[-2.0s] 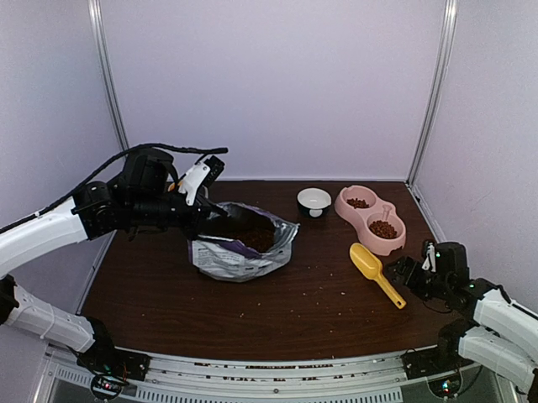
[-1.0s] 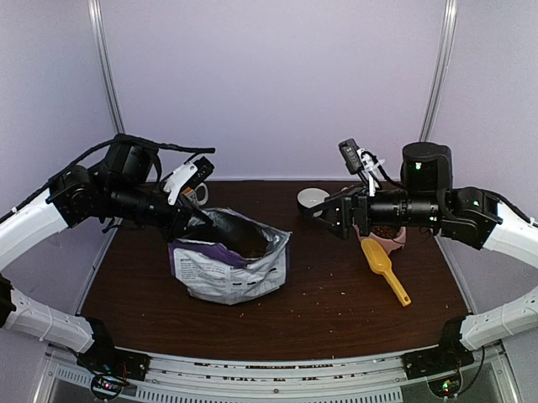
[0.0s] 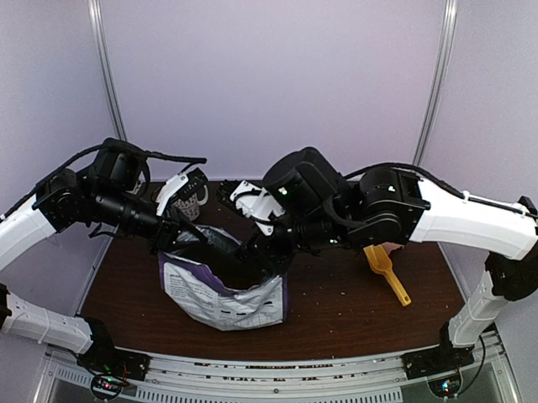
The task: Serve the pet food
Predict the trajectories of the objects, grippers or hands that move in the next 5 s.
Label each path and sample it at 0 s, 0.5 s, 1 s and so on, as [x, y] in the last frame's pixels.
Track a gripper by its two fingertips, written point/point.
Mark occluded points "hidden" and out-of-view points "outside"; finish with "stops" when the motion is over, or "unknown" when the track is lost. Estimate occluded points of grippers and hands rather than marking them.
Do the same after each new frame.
purple and white pet food bag: [224, 282] [224, 283] [252, 285] [271, 286] [270, 283] [269, 279] [265, 275] [259, 270] [252, 266] stops
left gripper: [204, 243]/[207, 240] [208, 238]/[202, 219] [207, 248]/[201, 220] [214, 269]/[210, 234] [224, 275]/[221, 246] [230, 268]/[230, 256] [228, 260]/[228, 257] [218, 253]/[219, 249] [209, 245]/[209, 242] stops
right gripper: [250, 267]/[237, 254] [254, 262]/[247, 254] [276, 243]/[274, 239] [289, 230]/[289, 226] [287, 226]/[288, 223] [286, 223]/[287, 220] [290, 227]/[291, 224] [299, 238]/[299, 235] [307, 248]/[307, 245] [293, 257]/[294, 254] [282, 259]/[283, 255]

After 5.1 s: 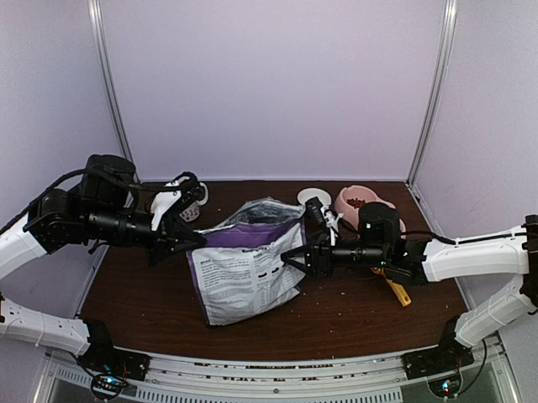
purple and white pet food bag: [249, 264] [249, 266] [253, 272] [255, 275] [255, 275] [254, 277] [257, 277] [258, 277] [258, 277] [257, 279] [256, 286]
left gripper: [206, 243]/[206, 240] [203, 241]/[203, 238] [205, 237]/[205, 234] [207, 239]/[207, 235] [207, 239]/[207, 236] [205, 240]/[205, 237] [208, 224]/[204, 209] [244, 235]/[240, 209] [268, 245]/[266, 227] [267, 246]/[266, 242] [268, 257]/[267, 252]
right gripper: [281, 259]/[282, 255] [292, 259]/[293, 256] [311, 270]/[314, 260] [314, 251]/[327, 227] [302, 253]/[311, 225] [298, 246]/[300, 236] [303, 245]/[304, 242] [305, 247]/[306, 244] [305, 248]/[306, 244] [303, 250]/[305, 245] [294, 261]/[301, 245]

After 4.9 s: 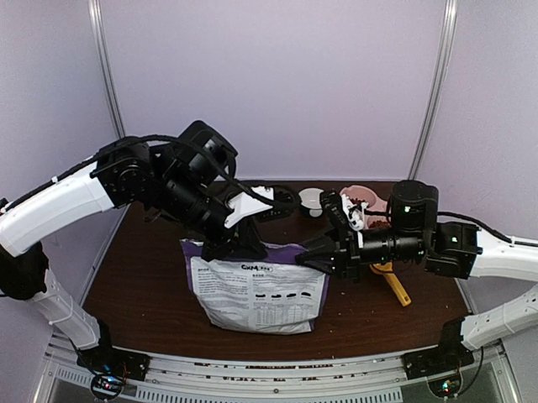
purple and white pet food bag: [256, 285] [256, 287] [268, 285] [270, 283] [271, 281] [273, 279] [276, 277] [278, 278] [280, 281] [281, 284] [282, 285]
left gripper: [267, 256]/[266, 252] [268, 258]/[267, 254] [258, 249]/[257, 245] [255, 242]/[254, 239] [249, 240]/[248, 237] [239, 237]/[238, 234] [230, 231]/[230, 228] [227, 230]/[227, 227] [226, 236]/[226, 233] [225, 240]/[225, 237] [227, 240]/[225, 223]
right gripper: [295, 259]/[301, 245] [292, 266]/[301, 246] [302, 259]/[303, 255] [305, 256]/[306, 252] [308, 254]/[309, 251] [310, 252]/[311, 248] [313, 250]/[314, 247] [314, 246]/[320, 232] [296, 247]/[307, 222] [274, 253]/[282, 238] [276, 253]/[278, 248]

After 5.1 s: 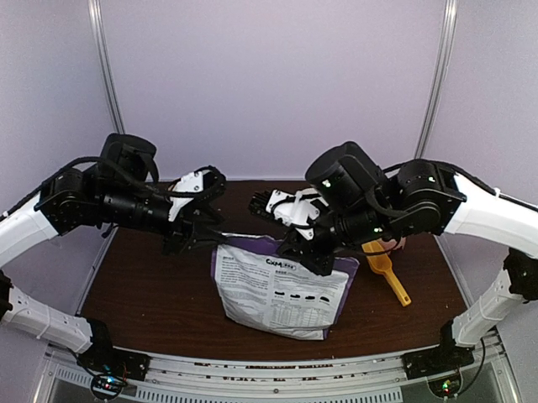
purple and white pet food bag: [282, 285] [295, 298] [292, 298] [291, 297] [291, 298] [290, 298] [289, 296] [285, 289] [273, 277] [269, 274] [264, 272]
left gripper: [227, 240]/[224, 220] [240, 262]/[242, 224] [257, 266]/[254, 244] [257, 261]/[257, 258] [256, 263]/[255, 259] [254, 261]/[254, 257] [254, 259]/[253, 255] [252, 251]/[251, 248] [243, 241]/[243, 237] [240, 237]/[239, 234] [233, 236]/[232, 233]
right gripper: [277, 253]/[278, 249] [291, 259]/[292, 255] [287, 258]/[288, 254] [279, 257]/[281, 253] [262, 254]/[266, 249] [264, 257]/[267, 253] [268, 258]/[270, 254] [270, 249]/[271, 245] [298, 241]/[299, 238] [311, 236]/[312, 232] [329, 234]/[334, 222]

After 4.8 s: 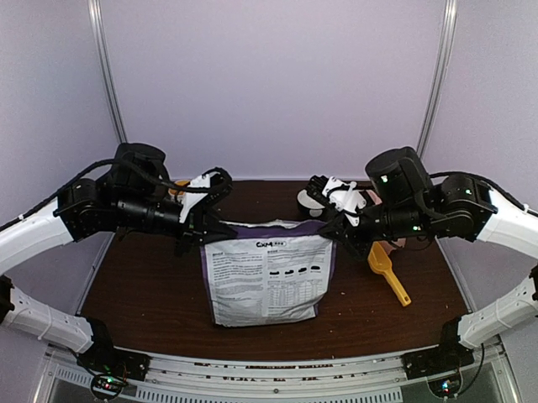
purple and white pet food bag: [266, 273] [261, 272] [263, 276] [270, 279] [297, 282] [305, 280] [304, 280] [303, 279] stops
left gripper: [238, 235]/[237, 232] [227, 238]/[226, 234] [230, 244]/[229, 241] [233, 248]/[232, 240] [245, 257]/[242, 224] [255, 263]/[253, 239] [257, 255]/[256, 251] [256, 254]/[255, 251] [256, 252]/[256, 249] stops
right gripper: [318, 233]/[319, 229] [341, 235]/[352, 214] [291, 249]/[302, 220] [269, 249]/[271, 245] [297, 253]/[299, 250] [308, 251]/[310, 247] [297, 249]/[299, 245] [281, 249]/[284, 245] [282, 245]/[284, 242] [283, 242]/[285, 238] [290, 239]/[292, 236]

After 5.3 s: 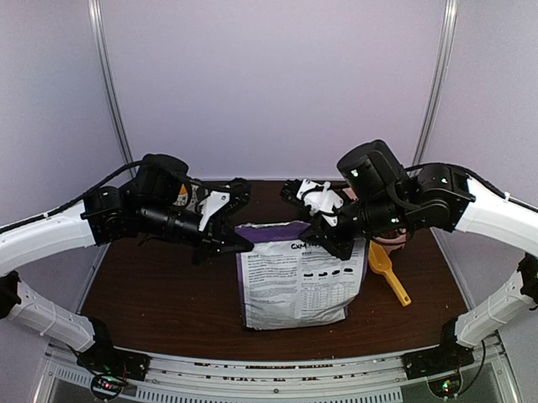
purple and white pet food bag: [300, 275] [298, 273] [297, 272] [296, 271] [295, 270] [290, 271] [285, 278] [290, 284] [273, 279] [279, 273] [279, 275]
left gripper: [254, 248]/[253, 244] [253, 246]/[253, 242] [252, 244]/[252, 241] [251, 244]/[250, 241] [250, 244]/[250, 240] [244, 248]/[243, 244] [237, 259]/[236, 256] [261, 282]/[260, 278] [288, 295]/[286, 290] [301, 282]/[299, 279] [303, 281]/[301, 278]
right gripper: [298, 238]/[300, 234] [312, 235]/[314, 232] [327, 232]/[328, 228] [337, 229]/[339, 226] [343, 228]/[345, 224] [358, 227]/[360, 223] [345, 273]/[346, 269] [321, 291]/[322, 285] [308, 268]/[310, 258] [354, 234]/[341, 214] [312, 214]/[305, 201]

